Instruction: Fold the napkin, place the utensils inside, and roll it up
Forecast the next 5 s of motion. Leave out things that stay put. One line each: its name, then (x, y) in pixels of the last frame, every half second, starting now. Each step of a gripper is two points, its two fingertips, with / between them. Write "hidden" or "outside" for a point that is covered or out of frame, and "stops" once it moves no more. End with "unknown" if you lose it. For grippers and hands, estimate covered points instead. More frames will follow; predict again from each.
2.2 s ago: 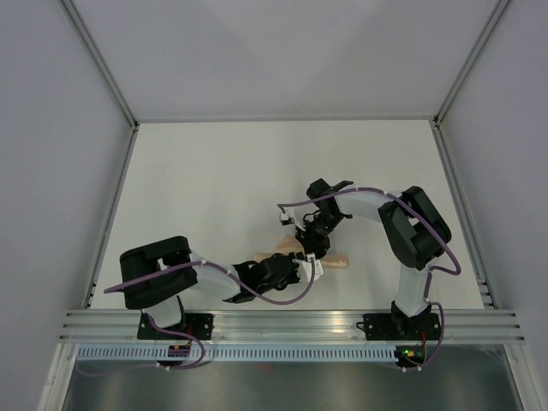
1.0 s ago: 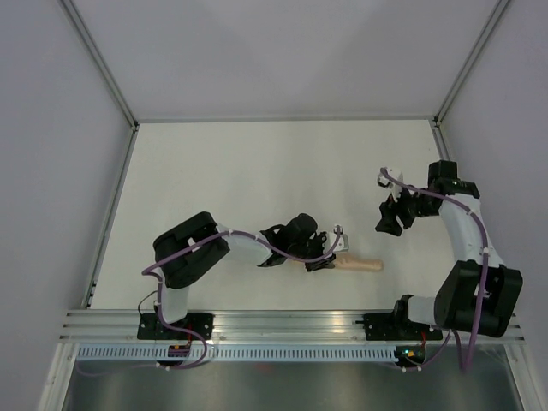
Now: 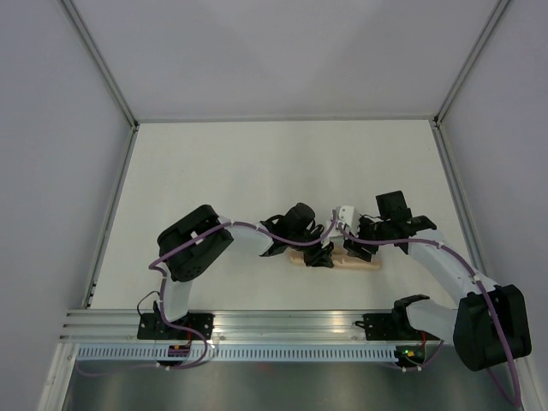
robot's left gripper: (332, 261)/(332, 266) (332, 261)/(332, 266) (331, 262)/(332, 266) (331, 262)/(332, 266) (331, 262)/(332, 266) (331, 262)/(332, 266) (332, 262)/(333, 266) (332, 262)/(333, 265) (332, 262)/(333, 266) (331, 260)/(331, 263) (316, 244)/(319, 251)
robot's right gripper: (347, 253)/(350, 235) (343, 254)/(347, 236) (342, 253)/(346, 235) (342, 253)/(346, 234) (341, 255)/(344, 236) (344, 263)/(345, 247) (344, 272)/(344, 253) (340, 276)/(340, 258) (340, 273)/(339, 256) (336, 263)/(335, 258) (332, 257)/(331, 253)

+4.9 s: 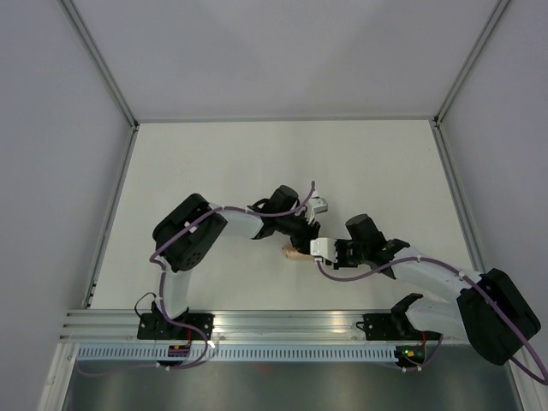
peach cloth napkin roll: (329, 258) (323, 253) (318, 243) (319, 241) stops
robot's left gripper: (318, 247)/(322, 254) (288, 215)/(296, 221) (258, 175)/(269, 181) (295, 209)/(305, 223) (309, 236)/(315, 255) (317, 235)/(321, 252) (319, 238)/(321, 244) (323, 241)/(324, 246) (323, 240)/(324, 245) (321, 238)/(322, 242) (321, 237)/(322, 240)
robot's right gripper: (332, 257)/(332, 253) (327, 254)/(327, 250) (324, 247)/(323, 243) (323, 245)/(323, 242) (323, 245)/(323, 242) (323, 245)/(323, 242) (323, 244)/(324, 242) (328, 246)/(330, 237) (346, 212)/(353, 204) (364, 203)/(373, 191) (338, 245)/(342, 227)

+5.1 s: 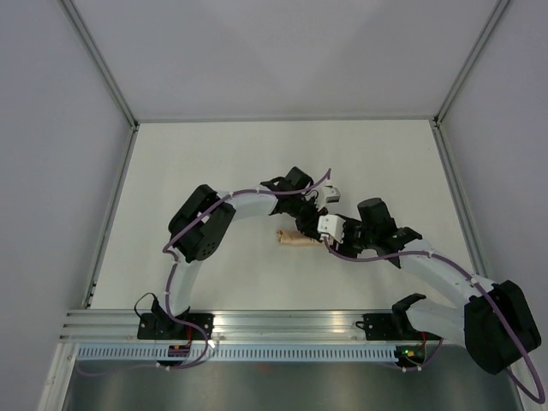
robot's left gripper: (321, 237)/(322, 240) (321, 237)/(322, 240) (318, 237)/(320, 241) (300, 214)/(306, 220) (264, 183)/(276, 188) (247, 184)/(261, 191) (257, 209)/(271, 219) (283, 225)/(295, 240) (306, 227)/(314, 243) (316, 227)/(322, 244) (317, 229)/(322, 244)
robot's right gripper: (334, 248)/(337, 230) (330, 247)/(331, 230) (329, 240)/(329, 235) (327, 240)/(327, 235) (326, 239)/(326, 235) (325, 238)/(325, 233) (325, 238)/(324, 234) (325, 237)/(324, 234) (325, 237)/(324, 233) (325, 237)/(324, 234) (327, 240)/(326, 238)

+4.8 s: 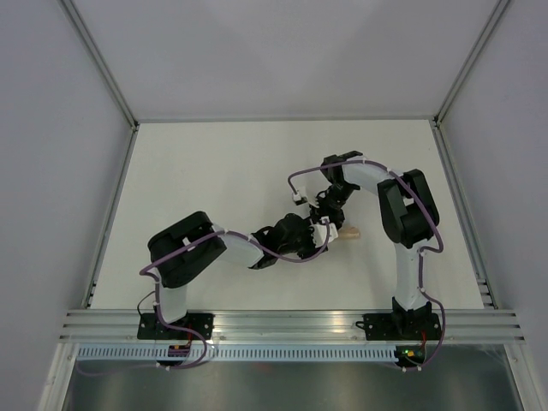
peach cloth napkin roll: (318, 234) (319, 234) (318, 229) (316, 223) (318, 218) (320, 217) (320, 216) (321, 215) (322, 211) (323, 207) (321, 201)
robot's left gripper: (316, 229)/(322, 245) (320, 234)/(322, 241) (316, 229)/(319, 235) (312, 219)/(315, 223) (318, 216)/(323, 218) (319, 216)/(325, 217) (318, 216)/(327, 217) (317, 215)/(329, 217) (312, 215)/(325, 217) (311, 213)/(325, 216) (311, 208)/(325, 210)
robot's right gripper: (325, 238)/(325, 235) (328, 240)/(327, 235) (327, 196)/(332, 188) (345, 169)/(353, 162) (351, 186)/(359, 181) (331, 197)/(340, 194) (329, 196)/(340, 195) (328, 194)/(338, 194) (327, 190)/(337, 189) (323, 184)/(332, 182) (319, 178)/(328, 175)

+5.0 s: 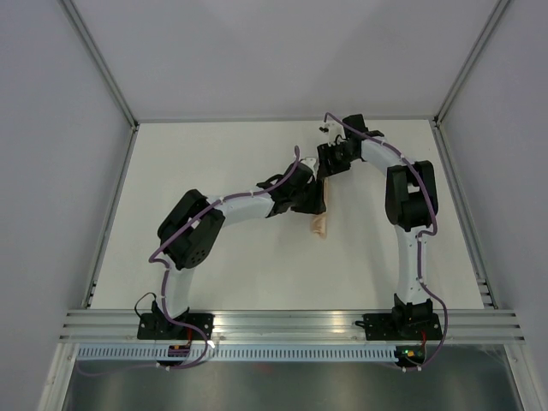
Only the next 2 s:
robot's left gripper: (311, 207)/(325, 209) (311, 205)/(325, 207) (309, 199)/(323, 200) (306, 192)/(319, 193) (293, 173)/(308, 174)
robot's right gripper: (318, 177)/(328, 174) (317, 176)/(327, 172) (314, 174)/(326, 170) (314, 169)/(326, 165) (345, 140)/(358, 139)

